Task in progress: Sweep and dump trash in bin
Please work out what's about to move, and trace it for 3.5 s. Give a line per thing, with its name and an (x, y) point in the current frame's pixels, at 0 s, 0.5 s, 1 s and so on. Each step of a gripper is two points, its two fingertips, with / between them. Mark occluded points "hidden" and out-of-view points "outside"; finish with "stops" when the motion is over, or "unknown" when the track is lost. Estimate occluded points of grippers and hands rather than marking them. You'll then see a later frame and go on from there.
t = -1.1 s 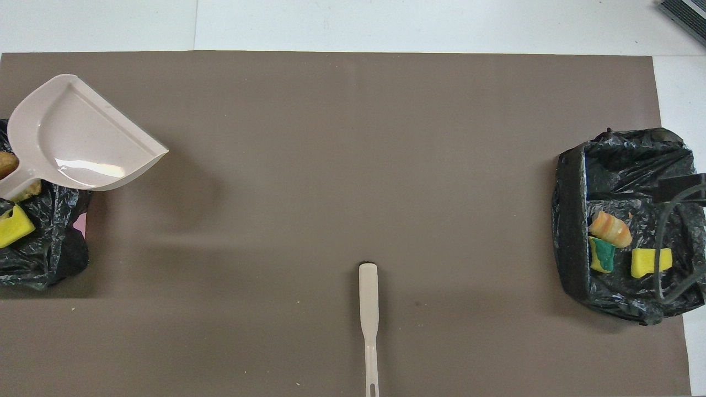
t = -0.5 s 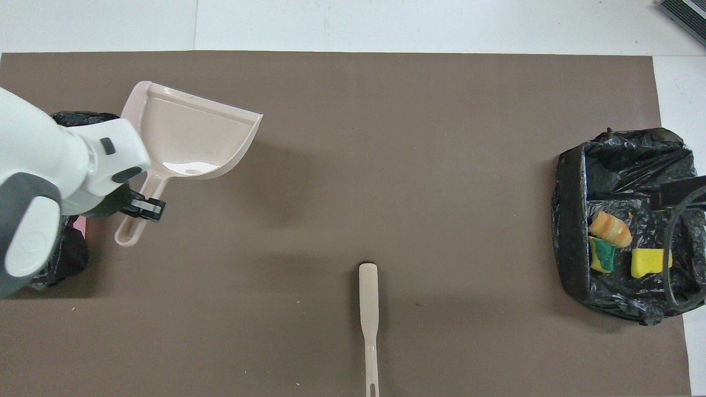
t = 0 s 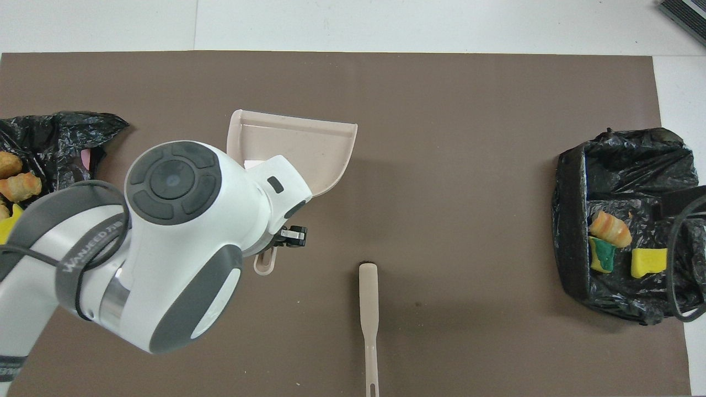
beige plastic dustpan: (289, 163) (346, 166) (362, 175) stops
robot's left gripper: (279, 238)/(262, 236) (350, 227)/(336, 227) (371, 223)/(356, 223) (356, 193)/(311, 195) (257, 162)/(205, 163) (155, 155)/(103, 152) (72, 163)/(17, 164) (56, 196)/outside

